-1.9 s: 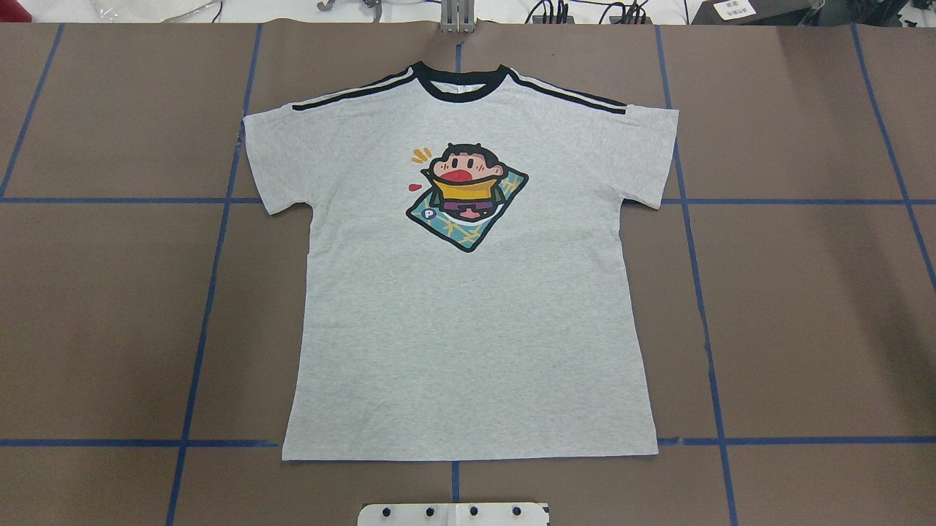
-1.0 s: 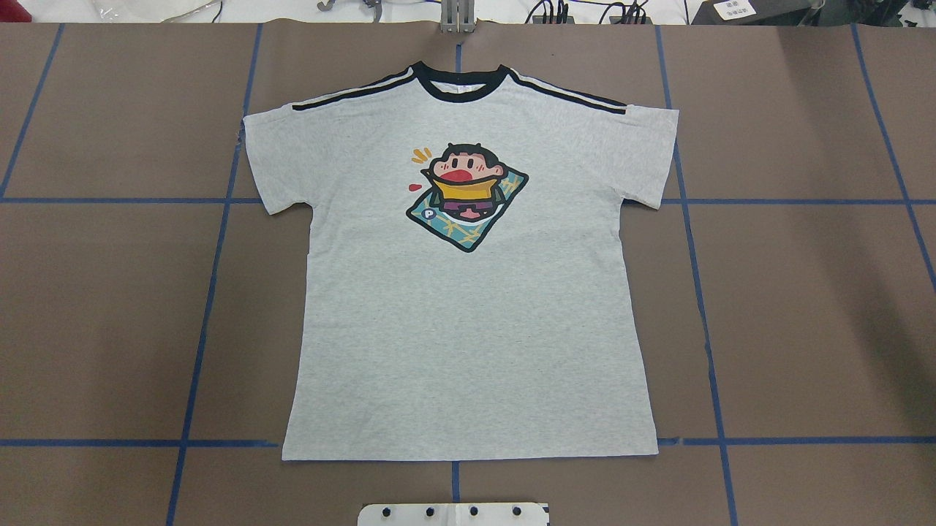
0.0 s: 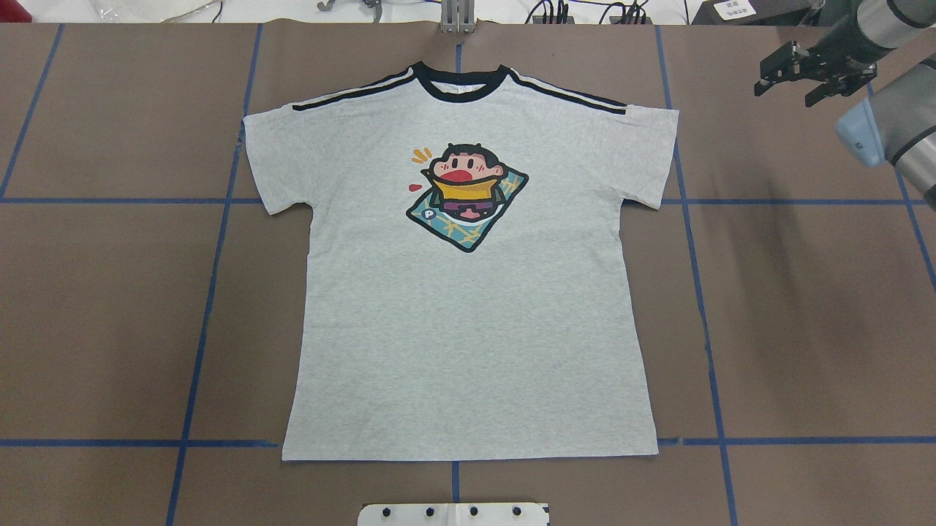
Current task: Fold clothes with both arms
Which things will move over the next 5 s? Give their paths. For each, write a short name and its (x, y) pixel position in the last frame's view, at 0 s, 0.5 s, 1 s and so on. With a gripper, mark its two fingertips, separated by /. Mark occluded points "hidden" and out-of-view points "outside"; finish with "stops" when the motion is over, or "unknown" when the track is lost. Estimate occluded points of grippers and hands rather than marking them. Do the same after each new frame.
robot's left gripper: outside outside outside outside outside outside outside outside outside outside/(52, 108) (117, 108)/(167, 108)
robot's right gripper: (755, 92)/(802, 101) (700, 94)/(745, 103) (676, 94)/(716, 105) (659, 103)/(697, 111) (661, 109)/(678, 112) (653, 99)/(654, 99) (569, 99)/(569, 99) (542, 94)/(542, 94) (530, 92)/(545, 95) (530, 103)/(577, 112) (609, 154)/(660, 165)

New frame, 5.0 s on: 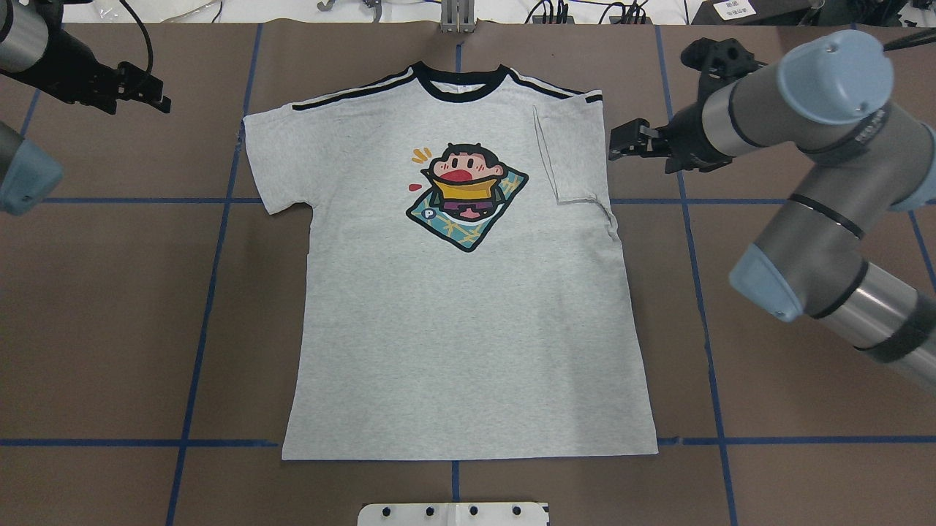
robot's left gripper: (118, 108)/(168, 108) (165, 108)/(210, 102) (208, 111)/(249, 105) (233, 125)/(266, 121) (243, 131)/(264, 129) (256, 128)/(257, 128) (291, 97)/(291, 97) (364, 117)/(365, 117) (370, 110)/(372, 109) (366, 113)/(401, 105) (346, 174)/(385, 166)
robot's right gripper: (611, 155)/(663, 166) (679, 186)/(732, 199) (694, 193)/(747, 207) (696, 195)/(749, 209) (696, 196)/(750, 210) (696, 197)/(749, 211) (695, 198)/(749, 212) (699, 200)/(752, 214) (699, 200)/(753, 214) (694, 202)/(748, 219) (650, 259)/(701, 288)

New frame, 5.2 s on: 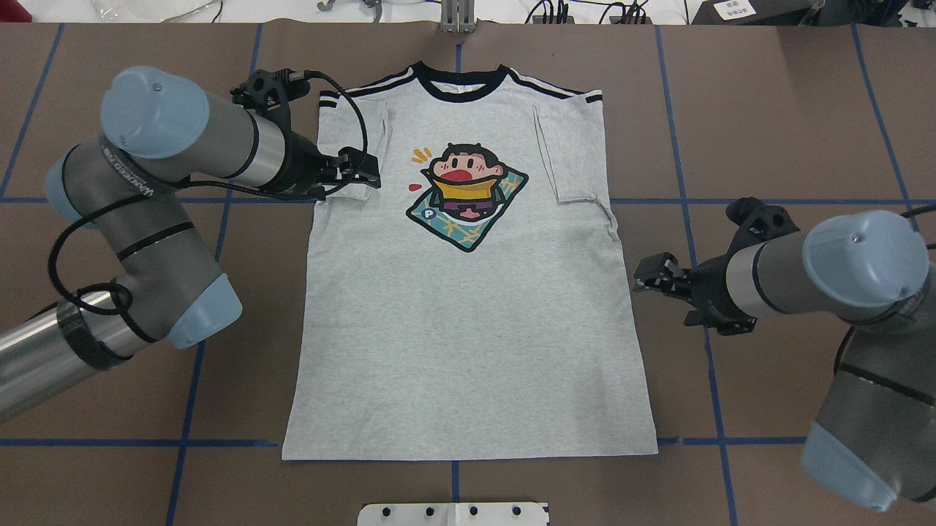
robot's left gripper: (332, 193)/(377, 183) (318, 225)/(371, 208) (315, 228)/(369, 210) (299, 236)/(353, 217) (286, 242)/(340, 223) (285, 242)/(340, 224) (281, 239)/(335, 220) (292, 307)/(345, 288) (283, 408)/(336, 384) (269, 463)/(317, 439) (273, 471)/(311, 451)
robot's right gripper: (638, 288)/(687, 318) (625, 365)/(669, 403) (634, 417)/(677, 459) (634, 432)/(675, 473) (637, 432)/(674, 469) (638, 439)/(660, 462) (646, 449)/(647, 450) stops

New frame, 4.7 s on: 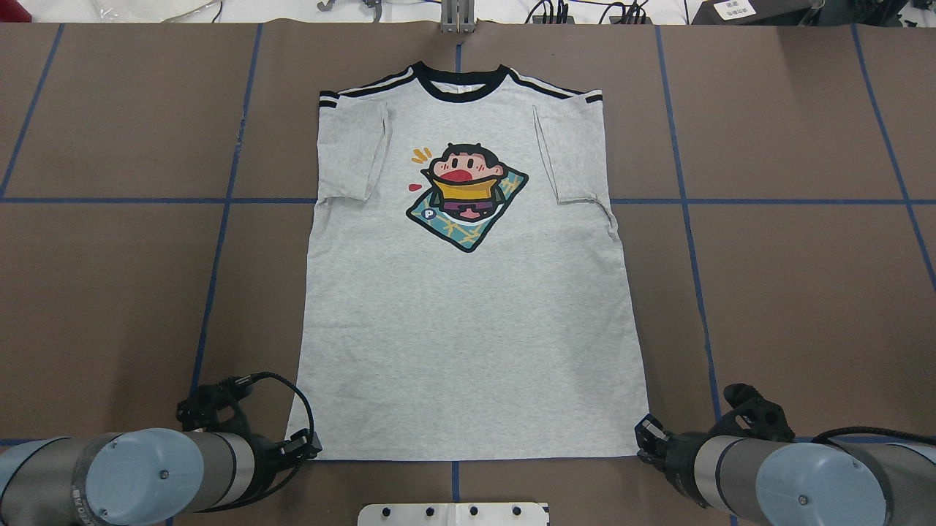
grey printed T-shirt: (467, 273) (467, 273) (467, 273) (465, 283) (459, 304) (461, 295) (460, 269) (458, 232) (458, 217) (458, 202) (457, 198)
robot's left gripper: (271, 471)/(315, 448) (273, 469)/(308, 450) (290, 457)/(295, 454) (294, 469)/(294, 468) (278, 494)/(279, 494) (274, 466)/(275, 465) (317, 305)/(317, 304) (302, 205)/(303, 204) (300, 160)/(301, 159) (302, 134)/(302, 134) (303, 131)/(303, 131)
robot's right gripper: (643, 452)/(644, 453) (645, 451)/(645, 452) (645, 451)/(645, 451) (640, 460)/(641, 461) (630, 492)/(630, 492) (650, 469)/(650, 470) (631, 347)/(632, 347) (614, 232)/(614, 232) (608, 155)/(609, 156) (607, 117)/(607, 117) (603, 115)/(604, 115)

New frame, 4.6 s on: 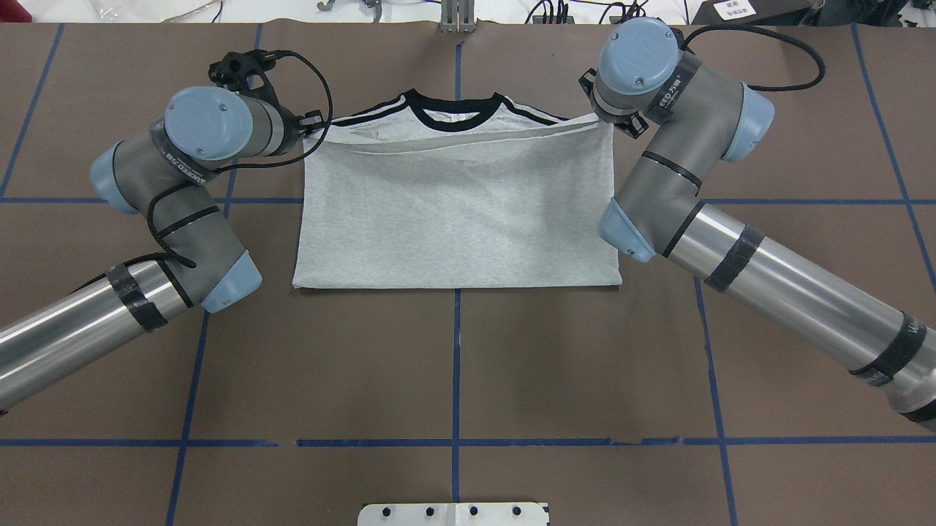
grey printed T-shirt: (458, 199) (457, 198) (457, 197) (456, 196) (456, 196) (456, 196) (456, 196) (456, 196) (456, 196) (478, 231) (520, 319)
robot's left gripper: (303, 133)/(303, 133) (303, 132)/(303, 131) (285, 125)/(304, 121) (273, 113)/(299, 107) (276, 113)/(303, 106) (275, 112)/(302, 106) (274, 112)/(302, 106) (270, 115)/(297, 108) (267, 116)/(294, 110) (270, 115)/(297, 108) (270, 137)/(299, 129)
robot's right gripper: (607, 115)/(607, 116) (603, 115)/(604, 116) (604, 105)/(615, 116) (605, 125)/(624, 145) (599, 212)/(624, 241) (605, 253)/(630, 283) (602, 260)/(628, 289) (604, 262)/(626, 288) (608, 268)/(609, 269) (613, 292)/(614, 293) (645, 470)/(647, 471)

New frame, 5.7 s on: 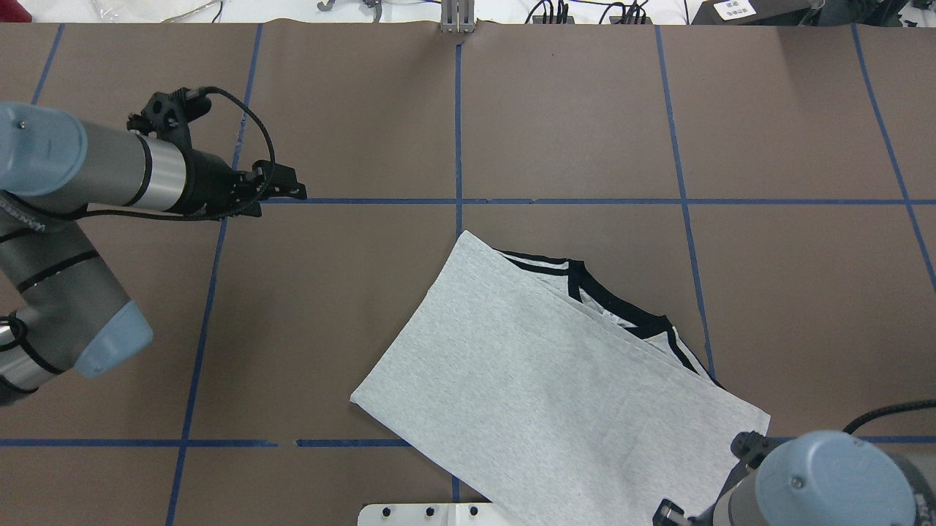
grey printed T-shirt: (562, 412) (562, 412) (562, 412) (562, 412) (562, 412) (562, 412) (560, 411) (545, 398) (500, 338) (463, 281) (453, 267)
robot's left gripper: (264, 208)/(304, 193) (300, 324)/(345, 297) (341, 402)/(386, 372) (350, 397)/(389, 371) (351, 396)/(383, 374) (350, 405)/(382, 384) (357, 405)/(374, 394) (351, 377)/(352, 377) (336, 226)/(337, 225) (356, 115)/(357, 115) (348, 103)/(375, 90)
robot's right gripper: outside (624, 336)/(675, 395) (603, 194)/(647, 250) (618, 171)/(661, 224) (619, 172)/(661, 224) (616, 169)/(659, 222) (616, 168)/(659, 221) (619, 164)/(661, 218) (609, 158)/(651, 212) (592, 172)/(634, 224) (557, 227)/(603, 274)

